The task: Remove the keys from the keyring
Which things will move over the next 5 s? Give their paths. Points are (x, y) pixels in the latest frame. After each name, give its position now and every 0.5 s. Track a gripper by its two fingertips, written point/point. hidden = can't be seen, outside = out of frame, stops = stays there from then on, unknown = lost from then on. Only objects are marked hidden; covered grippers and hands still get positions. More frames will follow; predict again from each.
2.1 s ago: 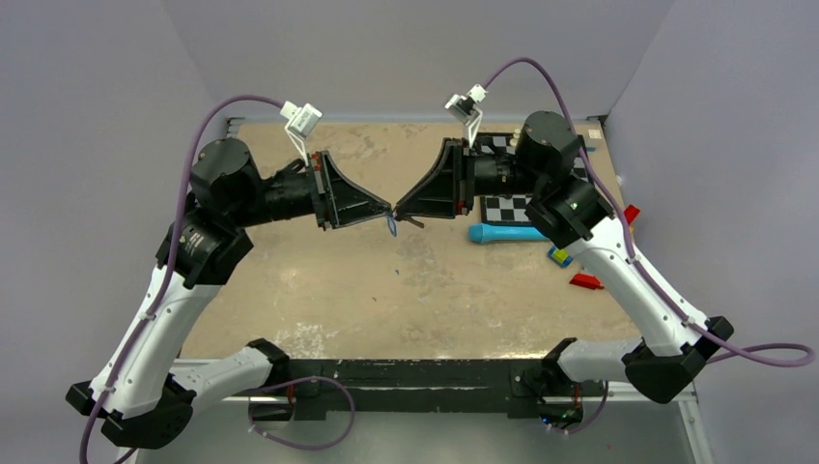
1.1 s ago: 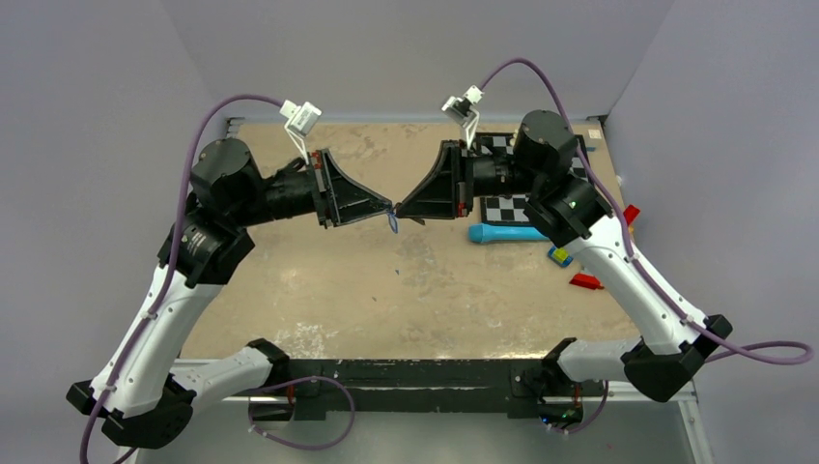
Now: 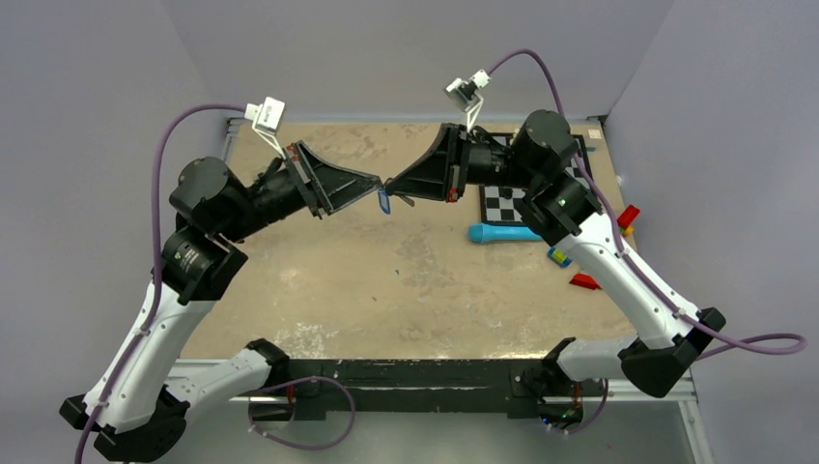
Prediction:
blue key tag: (384, 201) (385, 200) (413, 230) (437, 245) (410, 257) (404, 251) (403, 251) (402, 249) (401, 246) (400, 242) (399, 234)
metal keyring: (384, 185) (386, 183) (415, 211) (442, 235) (416, 242) (409, 237) (407, 235) (406, 233) (404, 232) (403, 228) (402, 220)
silver key: (402, 196) (403, 195) (430, 220) (454, 240) (436, 249) (427, 245) (426, 243) (425, 241) (423, 240) (421, 237) (419, 230)
robot's left gripper: (379, 178)/(379, 178) (378, 177)/(381, 177) (355, 175)/(374, 184) (356, 195)/(381, 205) (377, 218)/(385, 235) (394, 218)/(397, 227) (402, 225)/(403, 228) (404, 230)/(404, 230) (404, 228)/(404, 228) (402, 225)/(402, 225) (401, 217)/(401, 217)
robot's right gripper: (387, 185)/(387, 185) (385, 182)/(385, 182) (415, 204)/(415, 203) (446, 241)/(446, 241) (420, 240)/(420, 240) (411, 237)/(411, 237) (409, 233)/(409, 233) (408, 232)/(408, 232) (407, 231)/(407, 231) (404, 229)/(404, 229) (403, 222)/(403, 222)

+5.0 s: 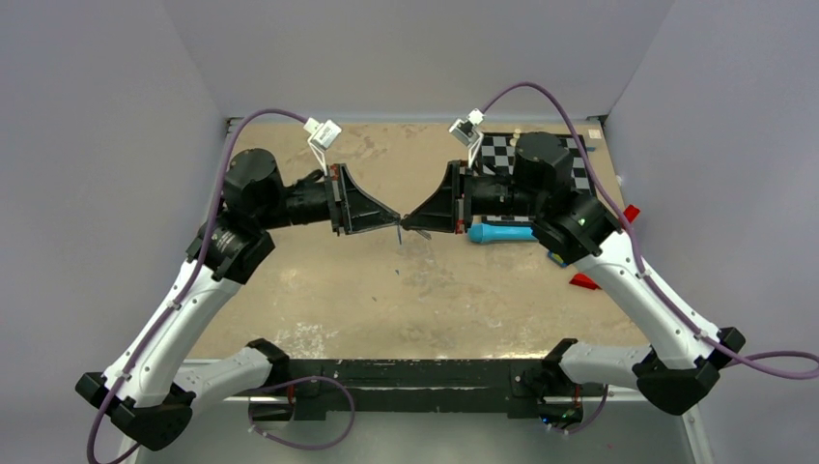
blue key tag: (399, 235) (395, 235) (393, 243) (396, 249) (398, 255) (400, 252) (400, 244) (396, 229) (398, 228) (406, 234) (401, 239)
metal keyring: (402, 220) (398, 222) (397, 231) (399, 236) (402, 239) (402, 236) (402, 229) (399, 214) (401, 213) (408, 222) (405, 225)
robot's left gripper: (401, 217)/(401, 217) (396, 211)/(402, 214) (385, 207)/(400, 219) (386, 216)/(394, 227) (395, 229)/(397, 234) (399, 234)/(399, 234) (401, 222)/(401, 222) (398, 209)/(399, 209) (402, 199)/(409, 208) (400, 195)/(408, 209) (404, 211)/(407, 217)
robot's right gripper: (403, 222)/(403, 222) (401, 219)/(401, 219) (398, 231)/(398, 231) (402, 239)/(402, 238) (403, 240)/(403, 240) (403, 240)/(403, 240) (403, 228)/(403, 228) (399, 215)/(400, 215) (398, 210)/(398, 210) (410, 222)/(410, 222) (403, 225)/(403, 225)

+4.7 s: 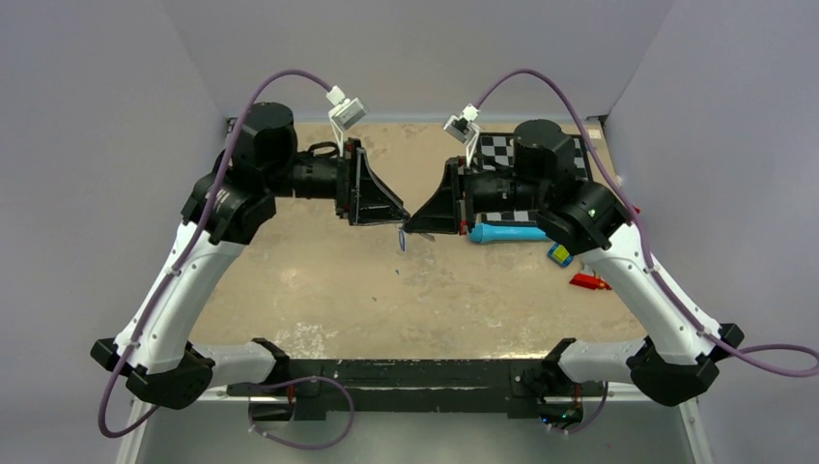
blue key tag: (402, 240) (401, 239) (400, 240) (400, 238) (398, 233) (393, 227) (401, 232) (408, 254) (403, 257) (399, 249) (398, 246)
metal keyring: (406, 224) (405, 225) (404, 226) (404, 224) (402, 217) (397, 209) (405, 219) (414, 239) (408, 241) (401, 238) (401, 236)
robot's left gripper: (403, 204)/(410, 215) (403, 214)/(405, 219) (402, 219)/(402, 219) (404, 220)/(404, 220) (403, 212)/(403, 212) (395, 198)/(395, 199) (387, 194)/(397, 203) (370, 191)/(389, 203) (378, 213)/(389, 227) (389, 227)/(395, 236) (391, 223)/(396, 235)
robot's right gripper: (406, 225)/(406, 224) (404, 227)/(404, 226) (404, 228)/(404, 228) (406, 227)/(406, 227) (404, 220)/(404, 220) (397, 209)/(397, 209) (401, 217)/(401, 217) (426, 244)/(426, 244) (407, 241)/(407, 241) (404, 238)/(404, 238) (402, 237)/(402, 237)

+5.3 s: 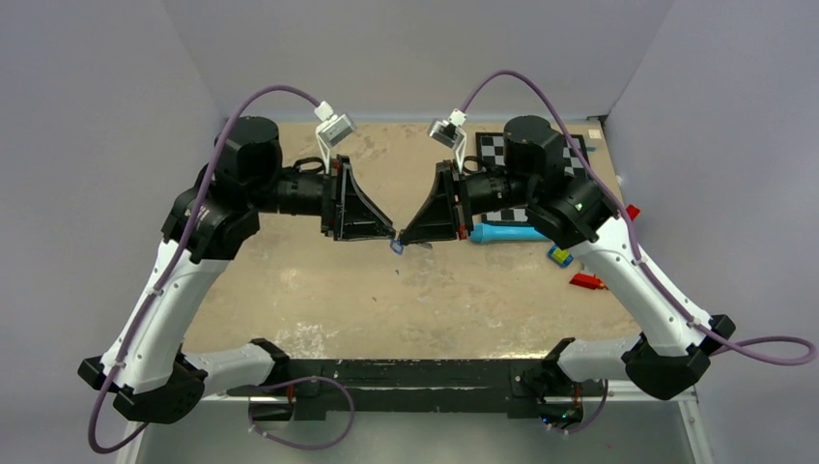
blue key tag: (397, 246) (398, 249) (399, 250) (398, 244) (396, 236) (394, 222) (386, 211) (380, 202) (380, 208) (397, 237) (400, 241)
metal keyring: (399, 236) (400, 235) (401, 234) (401, 232) (400, 219) (396, 205) (390, 195) (384, 186) (384, 191) (401, 224) (403, 227)
silver key: (418, 242) (418, 242) (418, 242) (418, 240) (418, 230) (414, 218) (406, 207) (399, 197) (397, 201) (418, 232) (420, 236)
robot's left gripper: (392, 224)/(396, 231) (398, 225)/(398, 226) (398, 227)/(399, 230) (399, 228)/(399, 229) (398, 213)/(398, 213) (396, 199)/(397, 199) (391, 189)/(392, 189) (381, 178)/(381, 178) (373, 188)/(388, 190) (384, 188)/(393, 199) (392, 213)/(395, 220)
robot's right gripper: (401, 237)/(401, 237) (401, 237)/(401, 237) (401, 237)/(401, 237) (401, 235)/(401, 235) (400, 220)/(400, 220) (397, 208)/(397, 208) (390, 198)/(390, 198) (381, 185)/(381, 185) (381, 191)/(381, 191) (402, 226)/(402, 226) (403, 227)/(403, 227)

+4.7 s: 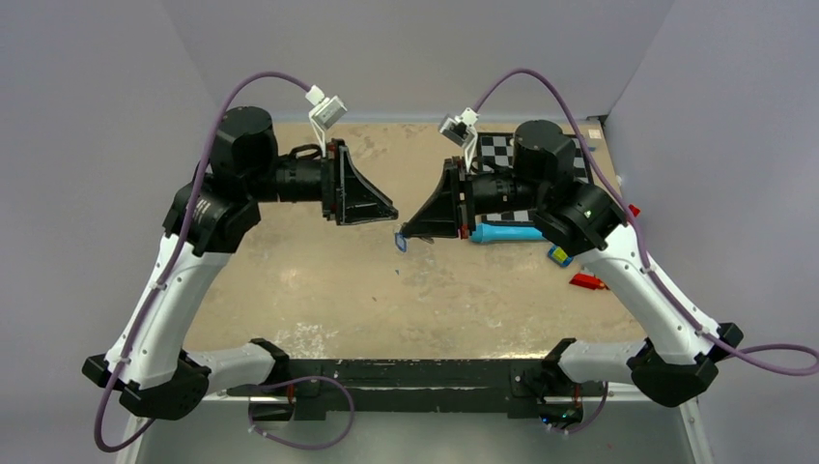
blue key tag: (401, 242) (399, 239) (399, 239) (397, 239) (396, 239) (395, 236) (391, 227) (391, 218) (389, 211) (388, 210) (393, 221)
metal keyring: (404, 228) (401, 226) (401, 226) (401, 224) (400, 223) (399, 221) (395, 212) (393, 202) (392, 195) (392, 194) (397, 206)
silver key: (421, 237) (419, 235) (418, 235) (413, 234) (414, 233) (415, 230) (413, 222) (410, 213) (408, 207) (408, 206) (413, 217)
robot's left gripper: (392, 203)/(397, 211) (395, 219)/(397, 224) (398, 222)/(398, 222) (397, 219)/(397, 219) (396, 218)/(396, 218) (394, 216)/(395, 216) (391, 207)/(392, 207) (389, 196)/(390, 196) (387, 189)/(387, 189) (386, 188)/(390, 189) (375, 182)/(386, 191)
robot's right gripper: (404, 229)/(404, 229) (401, 226)/(401, 226) (401, 228)/(401, 228) (401, 235)/(402, 224) (402, 229)/(402, 225) (400, 224)/(400, 224) (397, 215)/(397, 215) (395, 204)/(395, 204) (394, 198)/(394, 198) (393, 195)/(393, 195) (399, 209)/(399, 209)

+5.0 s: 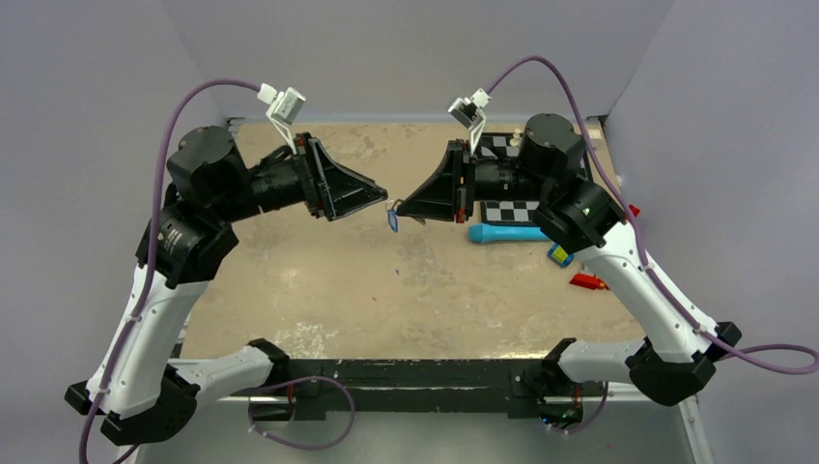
robot's left gripper: (375, 182)/(386, 190) (389, 203)/(394, 210) (390, 204)/(393, 210) (392, 203)/(394, 206) (393, 203)/(394, 204) (394, 203)/(394, 203) (392, 201)/(392, 201) (391, 200)/(391, 201) (386, 196)/(392, 205) (392, 202)/(396, 208) (394, 207)/(395, 209)

